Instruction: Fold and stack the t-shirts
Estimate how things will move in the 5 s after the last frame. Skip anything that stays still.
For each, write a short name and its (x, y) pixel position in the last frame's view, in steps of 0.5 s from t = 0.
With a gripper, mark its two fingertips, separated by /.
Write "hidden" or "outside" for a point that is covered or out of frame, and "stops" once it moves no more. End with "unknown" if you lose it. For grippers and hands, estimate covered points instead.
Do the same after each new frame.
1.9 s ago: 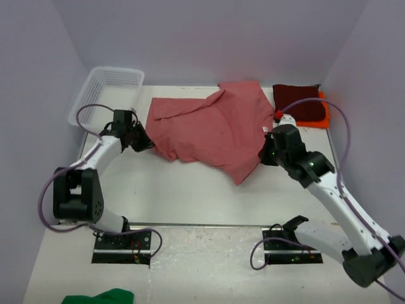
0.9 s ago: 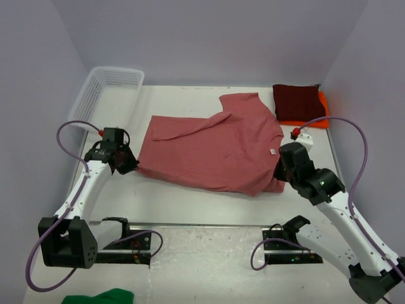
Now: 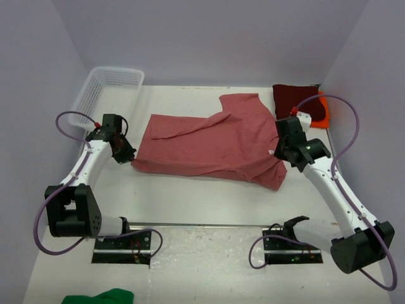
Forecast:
salmon pink t-shirt: (218, 143) (218, 142) (221, 121) (237, 138) (225, 115) (205, 74) (212, 58) (213, 126) (215, 156) (215, 156) (214, 152)
robot's left gripper: (132, 159)/(132, 159) (137, 155)/(137, 155) (127, 103)/(127, 103) (106, 57)/(106, 57) outside outside (125, 23)/(125, 23) (156, 147)/(156, 147) (146, 160)/(146, 160) (143, 169)/(143, 169) (139, 159)/(139, 159)
robot's right gripper: (283, 152)/(283, 152) (278, 143)/(278, 143) (300, 96)/(300, 96) (392, 89)/(392, 89) outside outside (303, 22)/(303, 22) (280, 144)/(280, 144) (278, 168)/(278, 168) (280, 164)/(280, 164) (282, 154)/(282, 154)

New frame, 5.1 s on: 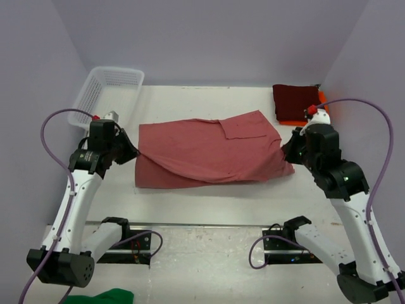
salmon pink t-shirt: (214, 151) (231, 126) (237, 133) (210, 108) (208, 91) (221, 96) (222, 108) (218, 121) (215, 133) (214, 137) (214, 138)
folded maroon t-shirt: (298, 103) (298, 103) (298, 103) (298, 103) (298, 103) (298, 103) (298, 105) (299, 109) (299, 112) stops
robot's left gripper: (139, 152)/(139, 152) (141, 80)/(141, 80) (92, 29)/(92, 29) (115, 4)/(115, 4) outside (144, 82)/(144, 82) (142, 138)/(142, 138) (135, 152)/(135, 152) (134, 161)/(134, 161) (141, 168)/(141, 168) (144, 162)/(144, 162)
robot's right gripper: (284, 146)/(284, 146) (315, 67)/(315, 67) (360, 79)/(360, 79) outside outside (285, 71)/(285, 71) (291, 137)/(291, 137) (286, 152)/(286, 152) (289, 155)/(289, 155) (285, 155)/(285, 155) (280, 146)/(280, 146)

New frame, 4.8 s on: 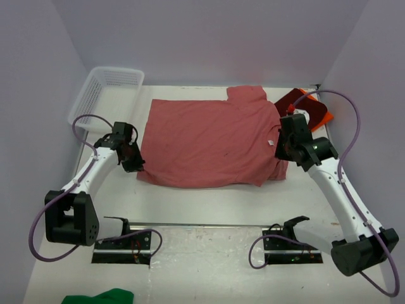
salmon pink t-shirt: (214, 139) (215, 135) (215, 134) (215, 133) (215, 132) (215, 132) (215, 132) (215, 132) (213, 132) (207, 134) (202, 136)
robot's left gripper: (143, 169)/(143, 169) (145, 156)/(145, 156) (147, 148)/(147, 148) (147, 146)/(147, 146) (147, 145)/(147, 145) (148, 143)/(148, 143) (141, 119)/(145, 117) (162, 152)/(162, 152) (162, 167)/(162, 167) (148, 170)/(148, 170) (147, 173)/(147, 173)
robot's right gripper: (281, 152)/(281, 152) (284, 138)/(284, 138) (279, 131)/(279, 131) (276, 125)/(276, 125) (276, 118)/(276, 118) (270, 120)/(272, 120) (264, 110)/(277, 111) (271, 124)/(271, 124) (273, 127)/(273, 127) (279, 125)/(279, 125) (272, 124)/(272, 124)

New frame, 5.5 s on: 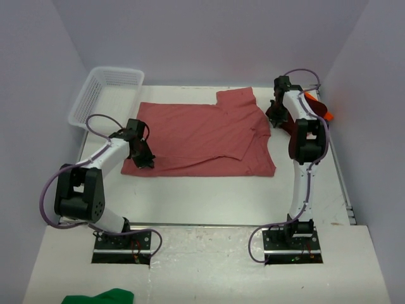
folded maroon t-shirt: (300, 114) (301, 113) (300, 112) (300, 111) (300, 110) (300, 110) (300, 110) (299, 108) (299, 106) stops
robot's left gripper: (154, 167)/(154, 167) (161, 155)/(162, 155) (162, 155)/(163, 155) (164, 157)/(165, 157) (162, 156)/(163, 155) (163, 158)/(164, 158) (164, 161)/(165, 160) stops
robot's right gripper: (275, 127)/(275, 127) (276, 123)/(276, 123) (277, 107)/(278, 107) (278, 94)/(280, 95) (301, 108)/(301, 108) (299, 133)/(299, 133) (300, 131)/(300, 131) (297, 127)/(297, 127) (289, 118)/(289, 118) (257, 125)/(268, 125) (247, 142)/(255, 143)

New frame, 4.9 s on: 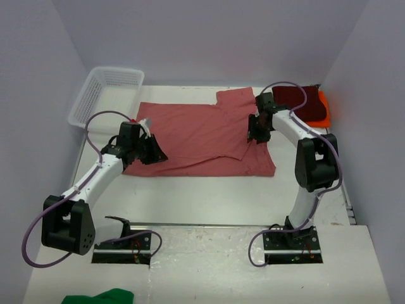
robot's left gripper: (166, 159)/(167, 158) (168, 161)/(169, 160) (169, 162)/(170, 162) (170, 163)/(171, 162) (170, 163)/(171, 162) (170, 163)/(172, 163) (171, 163)/(172, 162) (171, 162)/(172, 162) (175, 165)/(178, 164) (210, 166)/(214, 167) (227, 156)/(230, 157)
robot's right gripper: (248, 141)/(256, 142) (244, 134)/(251, 135) (255, 130)/(260, 131) (255, 133)/(256, 133) (254, 131)/(254, 131) (253, 131)/(256, 132) (253, 135)/(256, 135) (254, 137)/(254, 138) (252, 137)/(252, 137) (255, 128)/(262, 129) (270, 126)/(282, 130)

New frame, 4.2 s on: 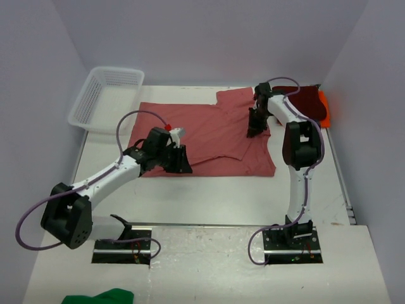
robot's left gripper: (187, 171)/(192, 171) (223, 155)/(226, 156) (233, 156)/(236, 157) (235, 159)/(239, 161) (237, 159)/(239, 160) (237, 158)/(237, 158) (232, 144)/(232, 144) (168, 98)/(181, 98) (193, 126)/(193, 126) (164, 151)/(164, 151) (153, 155)/(157, 155)
robot's right gripper: (248, 136)/(251, 137) (266, 117)/(278, 120) (270, 131)/(282, 134) (275, 133)/(287, 137) (277, 132)/(289, 136) (275, 135)/(287, 138) (274, 137)/(286, 140) (263, 143)/(275, 146) (267, 150)/(267, 150) (246, 155)/(246, 155) (240, 153)/(242, 153)

